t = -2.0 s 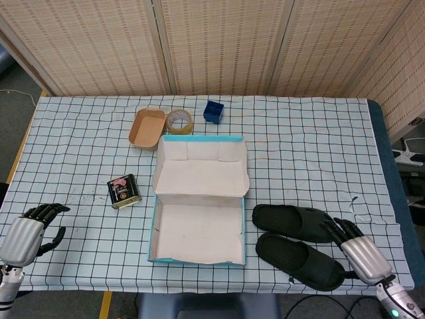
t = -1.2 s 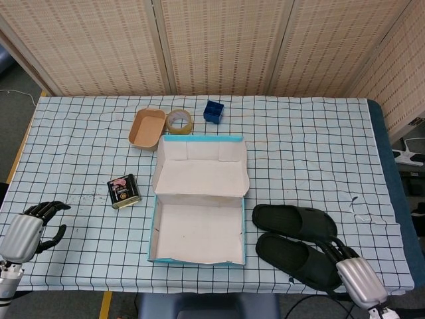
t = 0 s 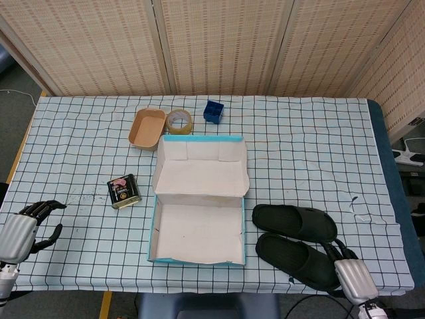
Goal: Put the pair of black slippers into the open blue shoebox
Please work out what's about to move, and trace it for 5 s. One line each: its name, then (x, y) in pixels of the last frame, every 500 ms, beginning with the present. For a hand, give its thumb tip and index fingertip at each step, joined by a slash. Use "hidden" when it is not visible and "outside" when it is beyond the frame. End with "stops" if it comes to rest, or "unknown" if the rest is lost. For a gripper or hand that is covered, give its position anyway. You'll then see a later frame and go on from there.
black slipper: (300, 262) (299, 262) (298, 261) (298, 261) (298, 259) (299, 256) (291, 242) (251, 227) (200, 226) (182, 237) (193, 241)
right robot hand: (323, 287)/(321, 243) (319, 280)/(312, 242) (317, 276)/(308, 243) (317, 276)/(308, 244) (318, 274)/(309, 242) (321, 271)/(312, 238) (314, 258)/(303, 223) (271, 239)/(256, 208) (217, 231)/(202, 206) (199, 239)/(184, 216) (210, 242)/(195, 219)

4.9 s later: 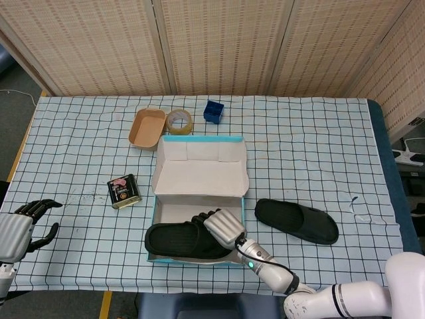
black slipper: (190, 241) (202, 242) (205, 237) stops
right robot hand: (207, 242)/(193, 219) (217, 242)/(204, 219) (218, 237)/(205, 216) (220, 233)/(206, 213) (227, 232)/(209, 208) (282, 222)/(268, 191) (309, 227)/(298, 194) (313, 229)/(303, 193) (311, 233)/(300, 196) (311, 238)/(301, 199) (310, 242)/(299, 202)

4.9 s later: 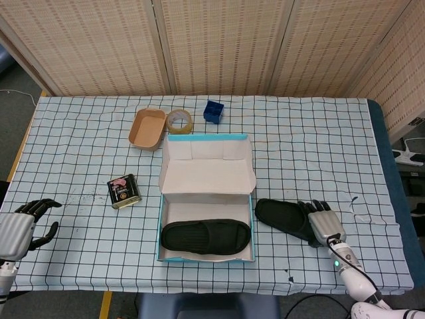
black slipper: (206, 237) (206, 237) (206, 237) (206, 237) (206, 237) (206, 239) (211, 239) (212, 241) (216, 242) (214, 248) (213, 251)
black slipper: (297, 221) (299, 216) (302, 205) (275, 189) (212, 189) (185, 197) (195, 202) (200, 203) (207, 204) (206, 211) (204, 213)
open blue shoebox: (207, 198) (207, 198) (207, 198) (207, 198) (207, 198) (206, 199) (209, 198) (210, 196) (214, 193) (214, 198) (213, 203)
right robot hand: (309, 243)/(298, 203) (314, 237)/(304, 200) (315, 224)/(307, 193) (282, 207)/(276, 182) (220, 205)/(211, 180) (191, 213)/(181, 190) (201, 216)/(191, 195) (206, 214)/(198, 193) (211, 214)/(205, 193) (212, 220)/(205, 199) (214, 222)/(203, 200)

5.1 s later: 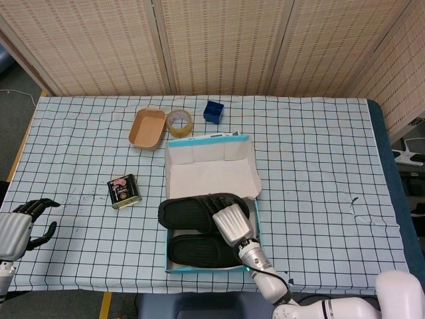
black slipper: (212, 251) (213, 250) (213, 251) (213, 251) (213, 250) (214, 250) (216, 249) (217, 249) (217, 249) (218, 248) (222, 251)
black slipper: (204, 213) (203, 206) (203, 210) (205, 215) (205, 214) (209, 212) (215, 212) (216, 211) (216, 211) (217, 213) (221, 218)
right robot hand: (214, 223)/(203, 199) (216, 217)/(204, 192) (217, 219)/(205, 194) (213, 222)/(200, 196) (202, 223)/(195, 201) (192, 224)/(197, 201) (195, 221)/(201, 203) (190, 219)/(197, 207) (191, 205)/(189, 192) (194, 203)/(192, 186) (197, 209)/(194, 195)

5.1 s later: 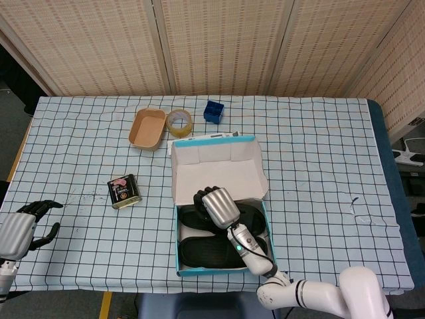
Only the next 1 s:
right robot hand: (198, 210)/(195, 197) (207, 209)/(203, 194) (222, 207)/(220, 188)

